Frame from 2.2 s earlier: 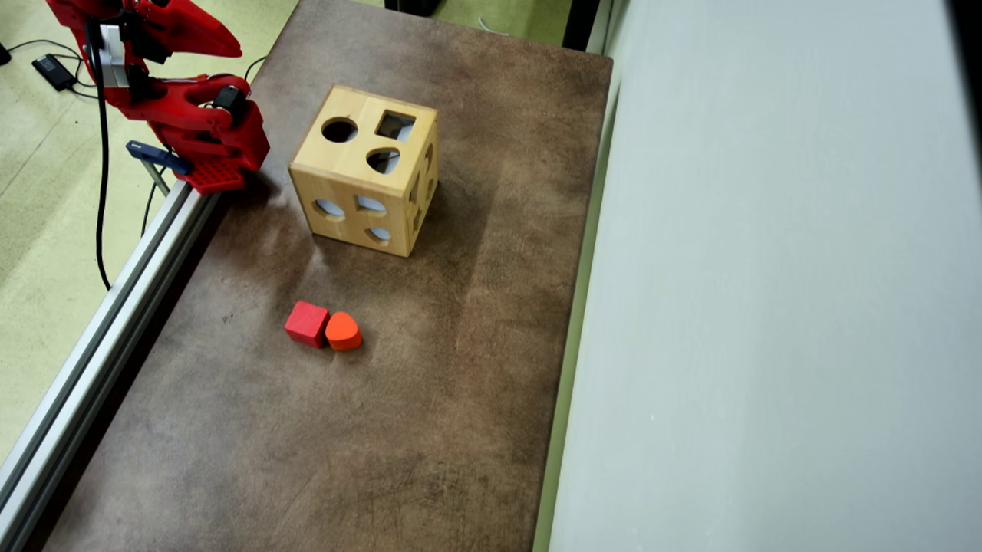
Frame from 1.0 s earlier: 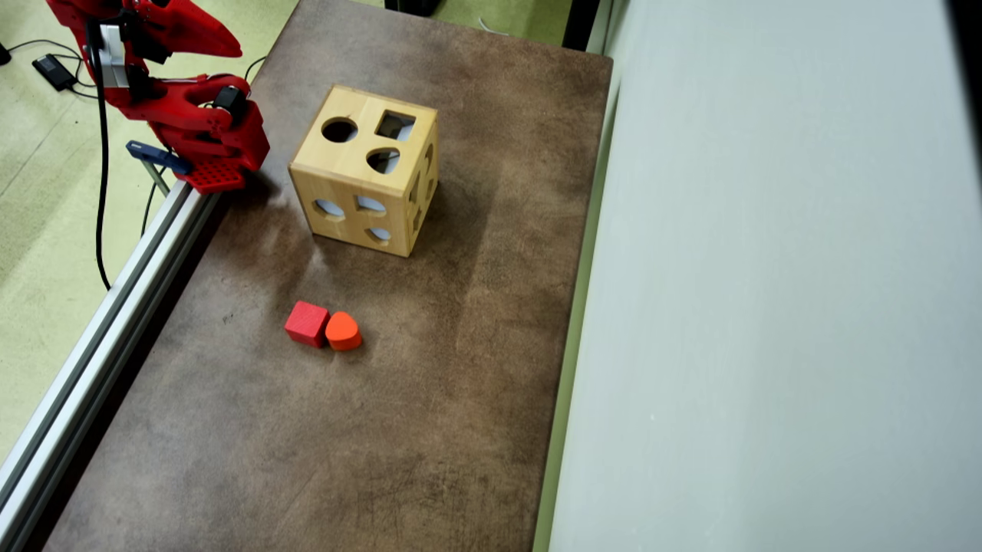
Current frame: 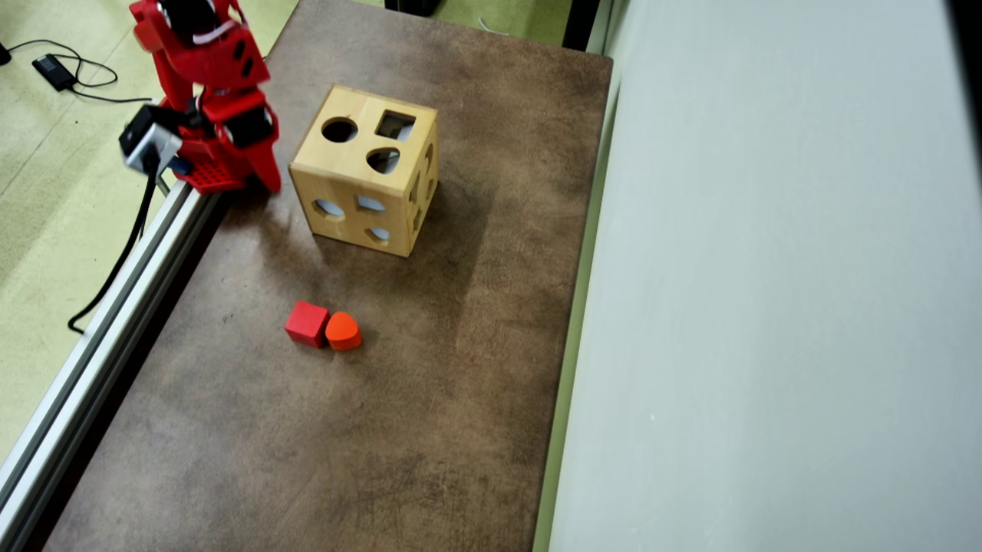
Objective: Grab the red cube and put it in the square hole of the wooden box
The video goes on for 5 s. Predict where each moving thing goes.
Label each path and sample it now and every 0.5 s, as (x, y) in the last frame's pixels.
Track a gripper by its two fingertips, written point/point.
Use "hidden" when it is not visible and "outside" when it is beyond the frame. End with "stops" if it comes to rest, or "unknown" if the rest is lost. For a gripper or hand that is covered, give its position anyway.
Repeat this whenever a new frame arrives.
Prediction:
gripper: (272, 198)/(272, 199) (264, 291)/(264, 293) (267, 298)/(267, 300) (276, 305)/(275, 307) (280, 315)/(280, 317) (285, 313)/(285, 314) (281, 306)/(281, 309) (275, 286)/(267, 330) (287, 309)/(270, 352) (309, 297)/(299, 340) (305, 288)/(296, 331)

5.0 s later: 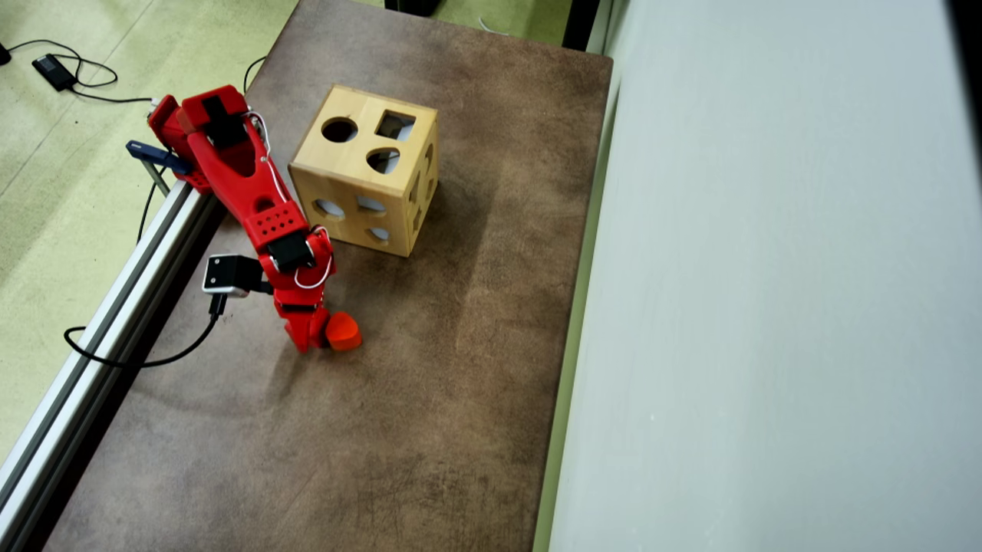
red cube: (307, 324) (307, 324) (310, 318) (312, 312) (296, 267) (325, 192) (361, 122) (375, 105) (392, 110) (397, 91) (394, 100)
gripper: (305, 288)/(296, 331) (304, 287)/(295, 329) (308, 294)/(303, 314) (307, 293)/(303, 314) (287, 249)/(282, 271) (292, 189)/(287, 206) (356, 121)/(364, 132) (362, 125)/(381, 128) (377, 118)/(400, 116) (384, 94)/(406, 95) (370, 109)/(392, 113)

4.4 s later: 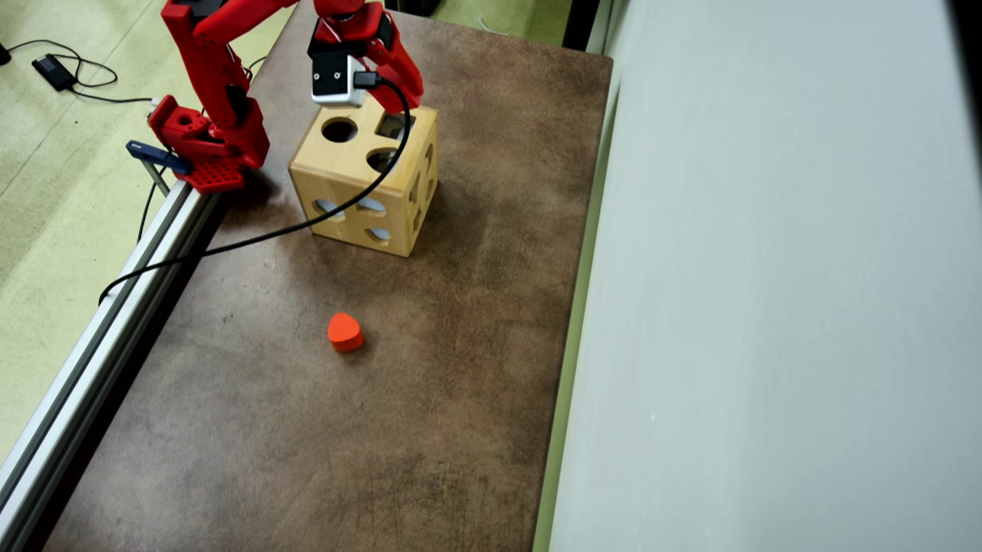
red cube: (397, 89) (395, 98) (392, 107) (392, 111) (394, 117) (393, 121) (393, 123) hidden hidden hidden hidden
gripper: (383, 100)/(405, 100) (371, 109)/(392, 113) (370, 109)/(392, 114) (371, 115)/(393, 120) (371, 121)/(393, 127) (365, 123)/(386, 131) (365, 123)/(385, 131) (362, 114)/(399, 128) (315, 41)/(339, 30) (247, 8)/outside (222, 27)/(207, 2)

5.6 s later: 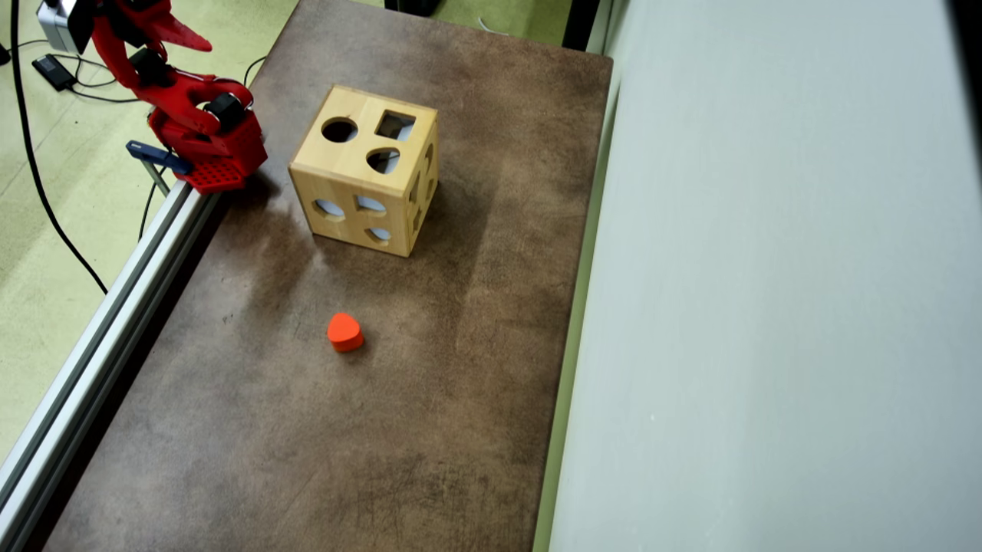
gripper: (221, 58)/(216, 25) (231, 61)/(234, 25) (234, 60)/(236, 39) (239, 69)/(240, 68) stops

